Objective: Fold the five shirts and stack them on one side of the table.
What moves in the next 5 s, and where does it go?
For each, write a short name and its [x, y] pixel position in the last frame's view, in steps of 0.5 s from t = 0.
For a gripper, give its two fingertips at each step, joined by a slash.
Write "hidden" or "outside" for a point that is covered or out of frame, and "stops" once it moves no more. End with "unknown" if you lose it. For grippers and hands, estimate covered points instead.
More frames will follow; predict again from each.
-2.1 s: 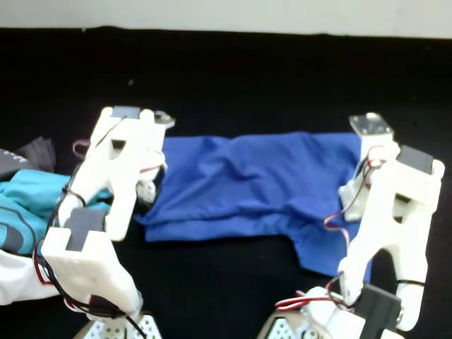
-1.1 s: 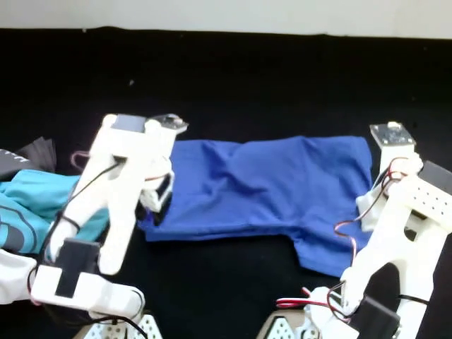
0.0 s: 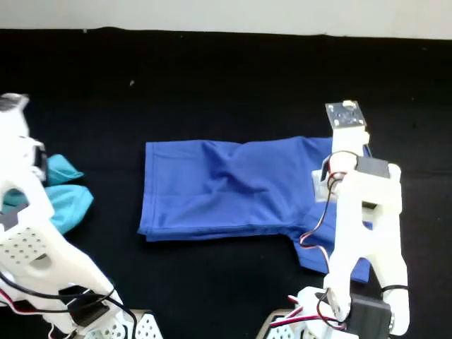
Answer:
blue shirt: [260, 194] [260, 194] [260, 194] [254, 191] [245, 186] [236, 181] stops
left gripper: [34, 194]/[43, 191] [69, 155]/[78, 153] [137, 166]/[144, 167] [154, 174]/[160, 176] [138, 178]/[143, 180] [121, 183]/[126, 184] [120, 194]/[126, 195] [119, 198]/[126, 200] stops
right gripper: [332, 184]/[360, 186] [340, 172]/[370, 175] [339, 170]/[354, 172] [339, 165]/[347, 167] [340, 158]/[347, 160] [341, 151]/[347, 153] [335, 139]/[343, 141] [312, 162]/[323, 161] [298, 188]/[313, 184] [298, 200]/[313, 195] [298, 213]/[314, 206]

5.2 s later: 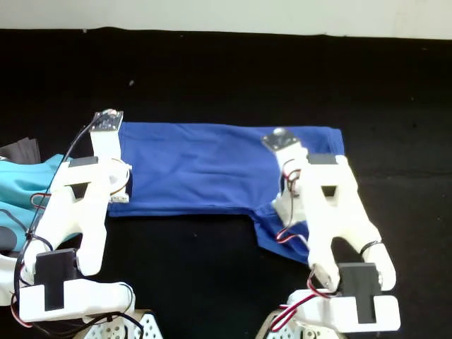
blue shirt: [234, 180] [234, 180] [234, 180] [234, 180] [234, 180] [234, 180] [234, 180] [234, 180] [234, 180] [234, 179] [230, 172]
right gripper: [297, 218]/[314, 210] [298, 228]/[318, 219] [301, 223]/[322, 213] [292, 234]/[315, 221] [287, 214]/[317, 195] [272, 230]/[299, 210] [275, 229]/[302, 210] [282, 244]/[311, 221] [285, 249]/[307, 234] [302, 223]/[308, 220] [308, 183]/[314, 181]

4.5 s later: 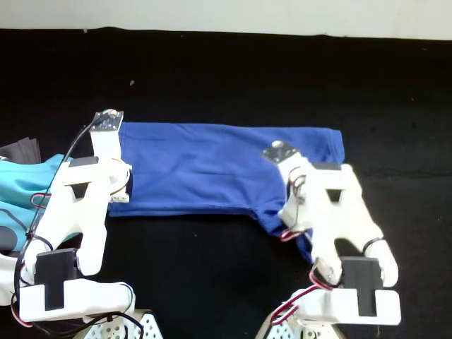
blue shirt: [234, 179] [230, 172] [225, 165] stops
turquoise shirt: [39, 202] [39, 202] [39, 202] [39, 202] [39, 202] [39, 202] [39, 202] [36, 202] [23, 202] [14, 201] [14, 201]
white shirt: [30, 277] [30, 277] [30, 277] [30, 277] [30, 277] [30, 277] [30, 277] [30, 277] hidden hidden [14, 272]
left gripper: [118, 198]/[124, 199] [118, 198]/[124, 199] [118, 198]/[124, 199] [118, 198]/[124, 199] [118, 198]/[124, 199] [118, 198]/[124, 199] [98, 199]/[105, 199] [50, 207]/[57, 205] [17, 219]/[23, 215] [29, 201]/[41, 196] [82, 172]/[105, 171]
right gripper: [302, 223]/[308, 220] [308, 183]/[314, 181] [314, 143]/[319, 142] [290, 147]/[296, 145] [259, 161]/[264, 159] [234, 172]/[242, 168] [258, 162]/[282, 154] [315, 156]/[353, 149] [337, 194]/[375, 194] [350, 212]/[389, 220] [360, 214]/[398, 226]

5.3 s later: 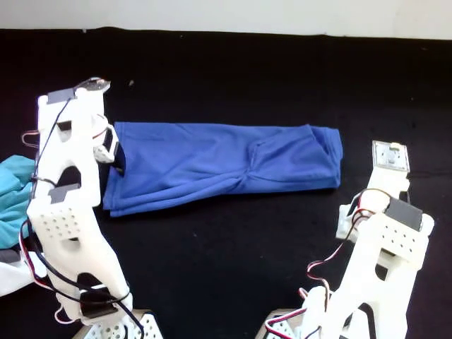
blue shirt: [222, 164] [223, 163] [189, 162] [213, 158] [247, 157] [248, 159] [248, 160] [248, 164] stops
left gripper: [98, 174]/[122, 175] [117, 172]/[123, 173] [80, 160]/[85, 160] [157, 143]/[162, 145] [258, 155]/[263, 157] [247, 141]/[252, 144] [226, 151]/[231, 153] [266, 174]/[271, 176] [253, 150]/[258, 153] [278, 140]/[282, 143] [269, 124]/[274, 127]
right gripper: [362, 214]/[400, 227] [369, 220]/[405, 237] [369, 246]/[403, 266] stops

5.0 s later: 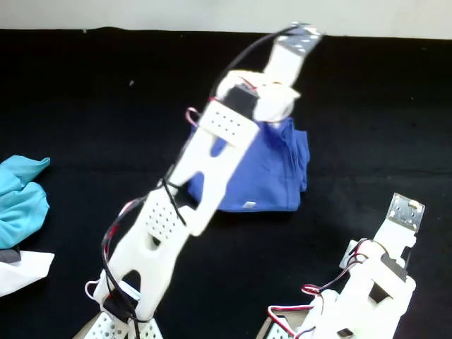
blue shirt: [248, 165] [248, 165] [248, 165] [253, 165] [257, 166] stops
left gripper: [269, 124]/[274, 127] [290, 144]/[295, 148] [282, 133]/[287, 136] [281, 145]/[286, 149] [295, 152]/[300, 156] [255, 141]/[260, 144] [225, 140]/[230, 143] [182, 112]/[188, 113] [134, 76]/[141, 77] [71, 93]/[78, 91] [55, 192]/[63, 189]
right gripper: [369, 249]/[401, 269] [369, 249]/[401, 269] [369, 249]/[401, 269] [369, 249]/[401, 269] [369, 249]/[401, 269] [371, 240]/[406, 259] [332, 198]/[371, 201] [326, 179]/[367, 179] [332, 167]/[374, 169] [317, 152]/[348, 154] [296, 159]/[320, 159]

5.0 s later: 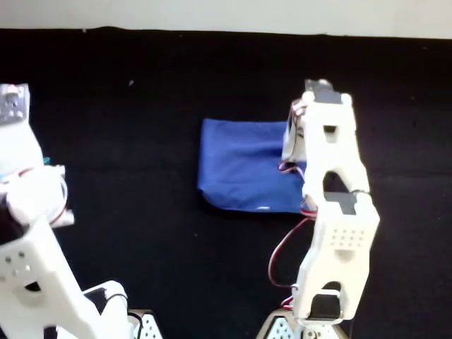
blue shirt: [256, 165] [289, 158] [321, 151] [354, 143] [369, 143] [375, 143] stops
turquoise shirt: [14, 201] [14, 201] [14, 201] [14, 201] [14, 201] [14, 201] [14, 201] [14, 201] [15, 202] [17, 192] [73, 170]
left gripper: [55, 192]/[63, 189] [57, 206]/[65, 204] [60, 221]/[68, 218] [62, 235]/[70, 232] [68, 224]/[76, 221] [81, 213]/[99, 209] [35, 217]/[52, 196] outside outside outside [50, 151]/[56, 147]
right gripper: [296, 159]/[320, 159] [328, 154]/[346, 155] [361, 149]/[373, 150] [393, 143]/[399, 146] [411, 137]/[416, 141] [419, 130]/[432, 137] [376, 159]/[402, 165] [340, 189]/[375, 191] [331, 205]/[370, 201] [325, 215]/[367, 208] [324, 215]/[366, 209]

